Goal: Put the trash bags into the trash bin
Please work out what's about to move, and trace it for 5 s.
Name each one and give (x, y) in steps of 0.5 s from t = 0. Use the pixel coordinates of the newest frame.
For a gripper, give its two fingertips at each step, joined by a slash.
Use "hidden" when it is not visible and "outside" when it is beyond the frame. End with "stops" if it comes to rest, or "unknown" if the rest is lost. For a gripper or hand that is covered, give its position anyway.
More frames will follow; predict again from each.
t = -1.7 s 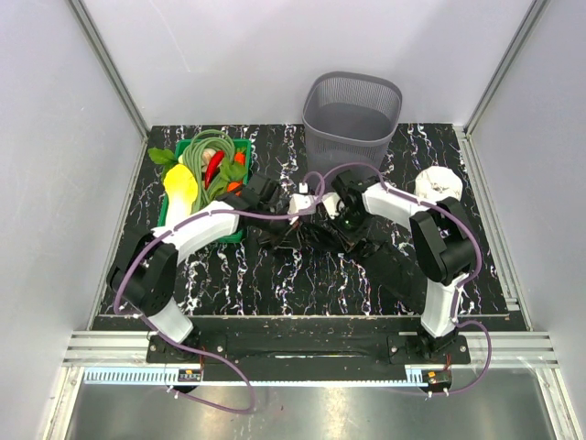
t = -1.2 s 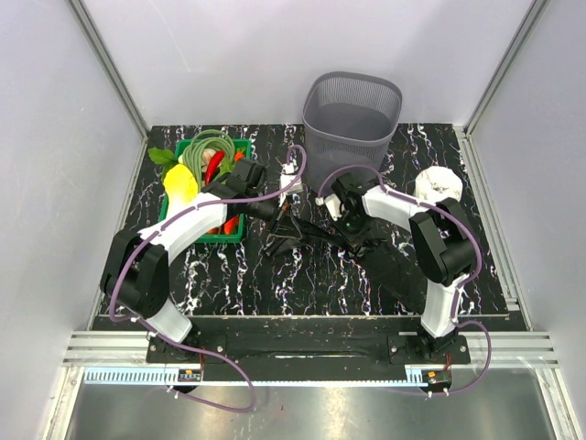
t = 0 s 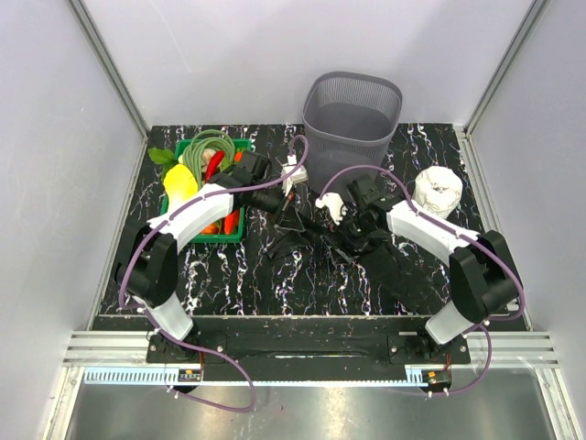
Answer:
crumpled black trash bag: (293, 237) (292, 239) (292, 240) (292, 240) (290, 236) (285, 227) (281, 221) (279, 223) (277, 227) stops
left gripper: (302, 231)/(305, 228) (301, 234)/(304, 232) (300, 237)/(303, 235) (296, 235)/(299, 232) (288, 227)/(290, 224) (275, 216)/(278, 213) (276, 216)/(280, 209) (290, 230)/(297, 217) (307, 241)/(318, 229) (311, 236)/(320, 226) (314, 237)/(320, 229)
right gripper: (343, 260)/(363, 248) (342, 254)/(356, 247) (340, 248)/(348, 244) (337, 247)/(342, 244) (334, 248)/(338, 245) (332, 246)/(337, 243) (335, 246)/(340, 243) (340, 248)/(344, 245) stops

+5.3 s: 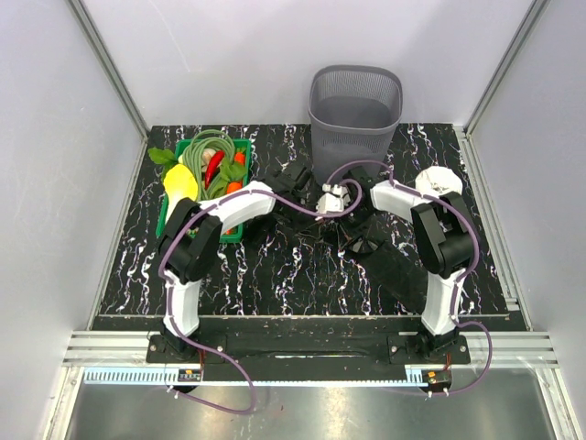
crumpled black trash bag: (277, 227) (275, 224) (271, 218) (264, 212) (264, 217) (266, 226) (268, 231) (269, 234) (268, 237) (248, 245) (181, 265)
left gripper: (317, 237)/(320, 233) (310, 232)/(313, 229) (295, 218)/(298, 215) (278, 199)/(281, 196) (277, 214)/(280, 209) (272, 240)/(282, 229) (269, 248)/(285, 236) (269, 248)/(287, 235) (268, 248)/(283, 236) (243, 245)/(250, 242) (175, 264)/(182, 261)
right gripper: (340, 248)/(344, 246) (337, 250)/(341, 247) (336, 250)/(341, 247) (340, 243)/(344, 241) (352, 220)/(356, 218) (358, 221)/(363, 219) (361, 227)/(365, 225) stops

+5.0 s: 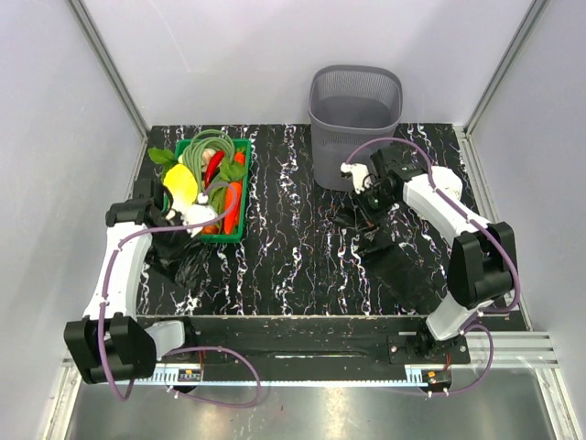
grey mesh trash bin: (354, 126) (354, 126) (354, 126) (354, 126) (355, 125) (366, 123) stops
long folded black trash bag: (393, 263) (393, 263) (393, 263) (394, 262) (399, 258) (402, 258) (402, 258) (386, 229) (339, 226) (341, 235) (343, 237)
crumpled black trash bag: (179, 265) (177, 268) (177, 271) (174, 273) stops
left gripper: (174, 264)/(180, 261) (171, 269)/(179, 265) (172, 261)/(183, 255) (173, 239)/(190, 230) (274, 134)/(283, 113) (330, 145)/(328, 100) (328, 166)/(328, 126) (294, 226)/(309, 207) (251, 221)/(268, 208) (249, 224)/(266, 212) (249, 225)/(266, 213)
right gripper: (362, 231)/(366, 229) (361, 231)/(365, 229) (363, 230)/(367, 228) (367, 227)/(372, 225) (387, 220)/(391, 218) (396, 225)/(400, 224) (396, 224)/(401, 222) (366, 186)/(370, 183) (325, 193)/(329, 191) (307, 210)/(313, 207) (305, 203)/(324, 198)

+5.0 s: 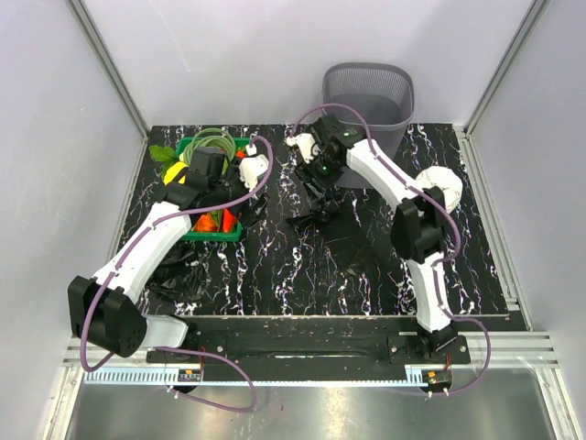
left gripper: (249, 225)/(266, 213) (252, 226)/(268, 213) (255, 226)/(271, 214) (256, 228)/(273, 215) (265, 239)/(286, 223) (269, 243)/(292, 226) stops
right gripper: (305, 203)/(324, 198) (348, 248)/(370, 247) (346, 266)/(367, 269) (343, 264)/(361, 266) (333, 266)/(353, 274) (331, 267)/(349, 276) (333, 266)/(349, 275) (333, 268)/(351, 277) (337, 268)/(353, 276) (343, 266)/(353, 270) (335, 240)/(343, 241)

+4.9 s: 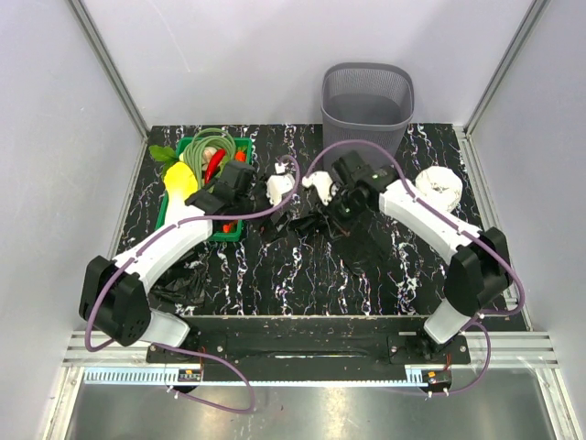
long folded black trash bag: (346, 237) (346, 237) (345, 236) (342, 232) (334, 227) (327, 215) (325, 213) (325, 216) (325, 220) stops
left gripper: (268, 242)/(288, 228) (268, 233)/(287, 221) (267, 235)/(286, 223) (267, 236)/(286, 224) (273, 229)/(290, 219) (286, 226)/(300, 213) (303, 226)/(317, 212) (308, 227)/(321, 216) (309, 229)/(321, 220) (312, 225)/(321, 220) (316, 226)/(322, 222)
right gripper: (334, 237)/(341, 236) (342, 261)/(361, 272) (352, 259)/(370, 269) (361, 257)/(372, 261) (355, 247)/(361, 247) (349, 229)/(353, 228) (346, 224)/(350, 223) (346, 224)/(350, 219) (346, 224)/(350, 215) (336, 223)/(342, 210) (326, 218)/(333, 207)

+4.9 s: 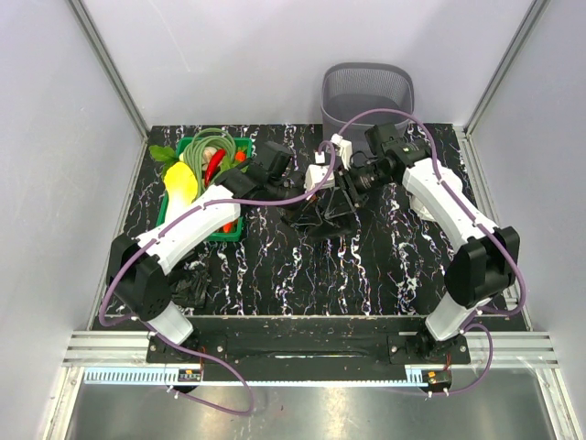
long folded black trash bag: (325, 223) (326, 225) (330, 234) (334, 242) (335, 242) (335, 242) (339, 231) (323, 220) (321, 219) (316, 214) (323, 211)
left gripper: (316, 225)/(321, 221) (319, 230)/(323, 226) (316, 229)/(320, 225) (312, 228)/(317, 224) (312, 228)/(317, 224) (313, 230)/(318, 225) (314, 232)/(319, 228) (331, 220)/(338, 215) (339, 236)/(348, 232) (339, 231)/(346, 227) (335, 220)/(341, 215)
right gripper: (325, 218)/(333, 207) (330, 214)/(333, 210) (338, 226)/(345, 221) (347, 241)/(359, 234) (361, 242)/(370, 236) (361, 241)/(366, 238) (356, 218)/(360, 216) (355, 216)/(358, 213) (353, 211)/(355, 208) (353, 210)/(355, 206) (351, 210)/(356, 200)

